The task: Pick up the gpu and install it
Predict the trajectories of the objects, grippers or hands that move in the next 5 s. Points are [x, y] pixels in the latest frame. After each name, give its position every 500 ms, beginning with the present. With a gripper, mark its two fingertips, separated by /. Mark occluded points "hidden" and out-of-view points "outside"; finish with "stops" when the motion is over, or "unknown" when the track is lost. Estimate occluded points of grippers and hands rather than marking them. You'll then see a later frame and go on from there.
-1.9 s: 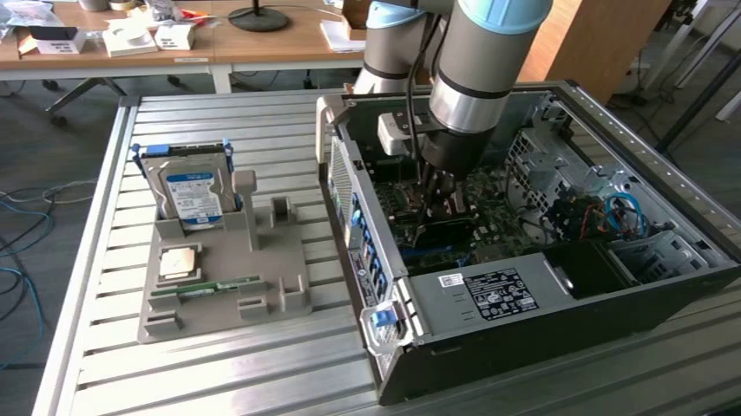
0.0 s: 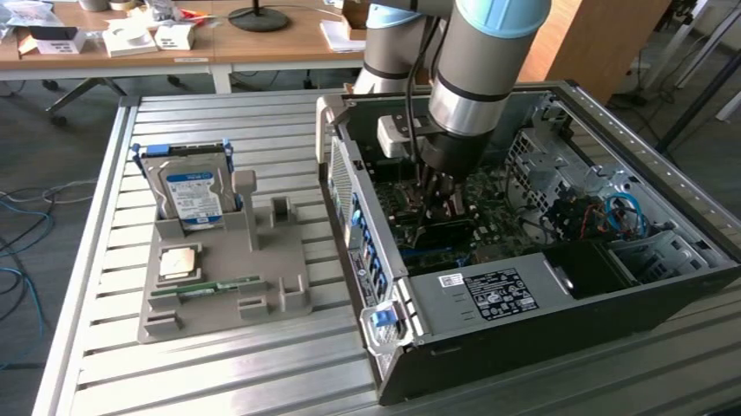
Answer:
gripper: [425, 222]/[426, 223] [425, 223]/[425, 223] [424, 223]/[425, 224] [424, 223]/[425, 224] [426, 219]/[426, 219] [428, 213]/[428, 213] [429, 207]/[430, 207] [430, 207]/[430, 207] [431, 203]/[431, 203] stops

